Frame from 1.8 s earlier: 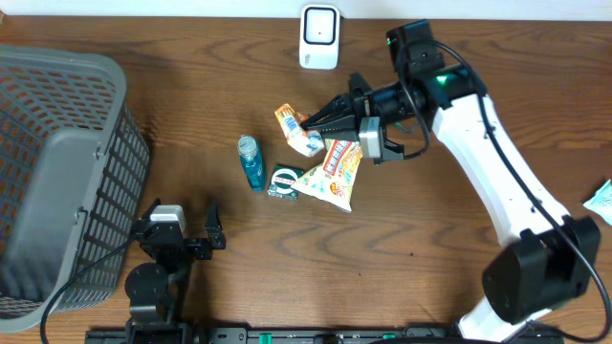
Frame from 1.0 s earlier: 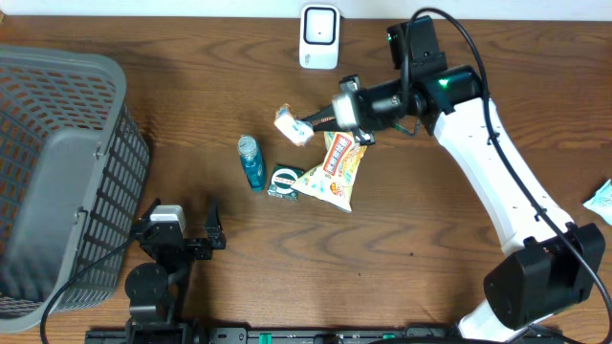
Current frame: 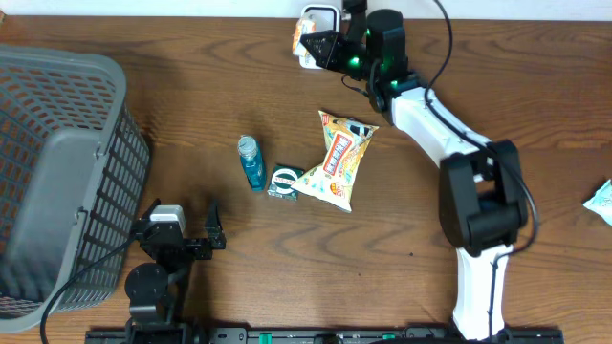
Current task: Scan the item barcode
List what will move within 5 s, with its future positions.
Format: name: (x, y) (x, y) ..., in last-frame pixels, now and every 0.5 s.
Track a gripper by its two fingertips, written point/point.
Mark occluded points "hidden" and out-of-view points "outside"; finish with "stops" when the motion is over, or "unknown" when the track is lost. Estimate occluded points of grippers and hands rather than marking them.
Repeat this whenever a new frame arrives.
small orange and white packet: (304, 35) (312, 18) (359, 23) (489, 67) hidden hidden (604, 152) stops
yellow snack bag: (337, 161) (337, 161) (337, 161) (337, 161) (337, 161) (337, 161) (337, 161) (337, 161) (347, 160) (357, 159) (357, 159)
robot's right gripper: (305, 37)/(305, 37) (316, 18)/(316, 18) (342, 28)/(342, 28) (521, 50)/(521, 50) (600, 127)/outside (492, 81)/(534, 102) (325, 121)/(369, 126) (311, 149)/(339, 149) (353, 154)/(361, 150) (322, 137)/(357, 119) (343, 163)/(365, 150)

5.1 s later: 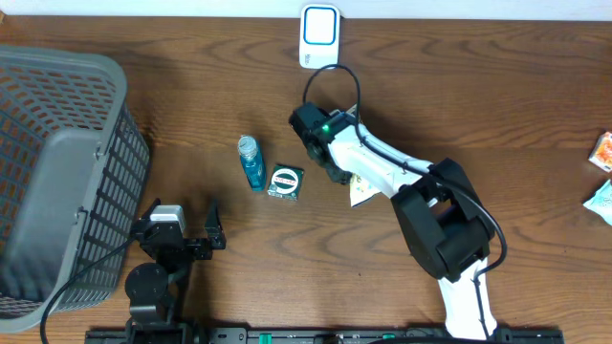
yellow snack bag: (357, 159) (346, 165) (333, 161) (323, 152) (321, 151) (337, 148) (339, 112) (321, 49) (316, 25) (349, 33) (432, 74)
robot's right gripper: (349, 164)/(369, 153) (344, 175)/(346, 173) (325, 175)/(326, 175) (313, 157)/(313, 159) (312, 153)/(312, 156) (331, 172)/(332, 173) (345, 117)/(347, 116) (311, 49)/(313, 48) (305, 20)/(307, 19) (311, 22)/(313, 21) (396, 55)/(398, 55)

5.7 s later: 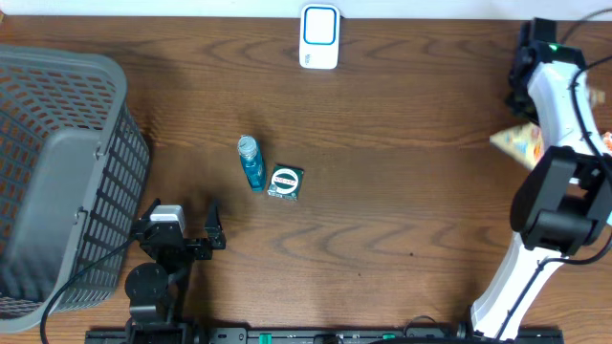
blue mouthwash bottle: (251, 162) (251, 162) (251, 162) (251, 162) (251, 162) hidden hidden hidden hidden (288, 172) (301, 158)
robot's right gripper: (549, 118)/(556, 122) (532, 104)/(569, 136) (355, 105)/(396, 124) (281, 150)/(324, 150) (230, 141)/(280, 129) (228, 146)/(274, 133) (233, 151)/(263, 142) (247, 150)/(259, 147) (272, 154)/(282, 151) (287, 154)/(291, 151) (294, 146)/(299, 143)

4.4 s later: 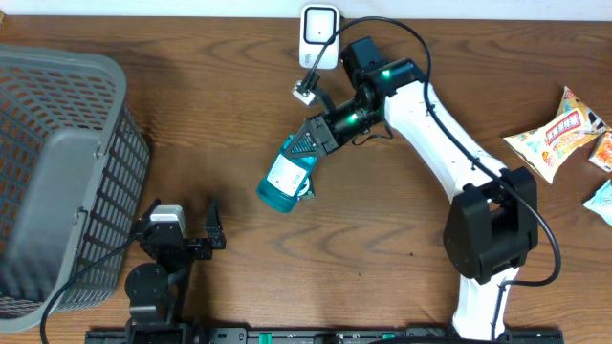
yellow snack bag: (557, 135) (557, 135) (557, 135) (557, 135) (557, 135) (557, 135) (558, 137) (561, 141) (563, 146) stops
blue mouthwash bottle: (289, 172) (294, 165) (329, 127) (349, 76) hidden (344, 32) (378, 48) (444, 79) (510, 109) hidden (523, 115)
robot's right gripper: (287, 153)/(292, 151) (289, 153)/(293, 150) (322, 105)/(333, 100) (340, 47)/(353, 43) (331, 17)/(343, 12) (316, 8)/(327, 1) (377, 35)/(387, 29) (490, 61)/(502, 58) (507, 81)/(547, 83) (423, 55)/(473, 58) (315, 122)/(365, 114)

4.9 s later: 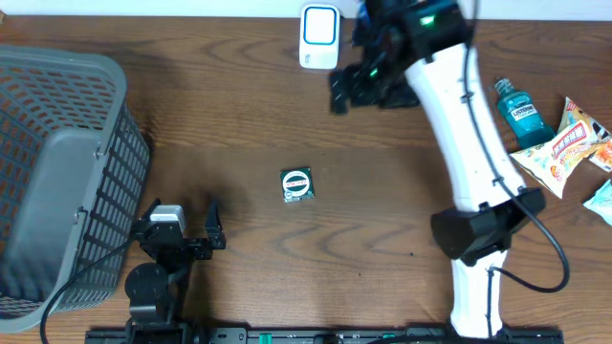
small dark green box with white ring: (296, 184) (296, 184) (296, 184) (296, 184) (307, 197) (314, 203) (313, 164) (311, 124) hidden hidden hidden
robot's right gripper: (331, 111)/(381, 107) (276, 152)/(325, 137) (272, 186)/(314, 171) (275, 190)/(310, 177) (293, 198)/(311, 193) (302, 202)/(323, 202) (294, 197)/(315, 199) (302, 87)/(321, 91) outside (310, 10)/(330, 10) (327, 31)/(348, 30)

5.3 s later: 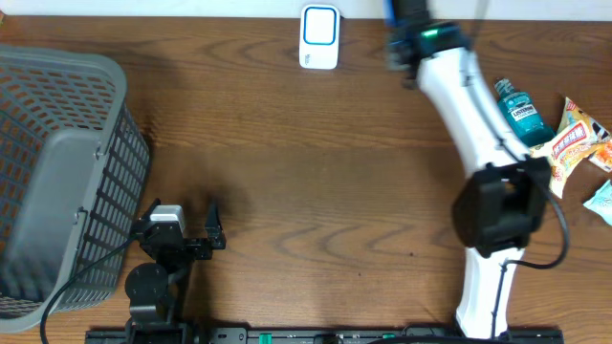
small dark green box with white ring: (400, 55) (493, 116) (511, 133) stops
robot's right gripper: (415, 54)/(438, 52) (500, 119)/(533, 123) (505, 71)/(556, 86) (527, 67)/(594, 84) (544, 94)/outside (521, 179)/(593, 191) (484, 185)/(539, 195) (460, 191)/(509, 199) stops

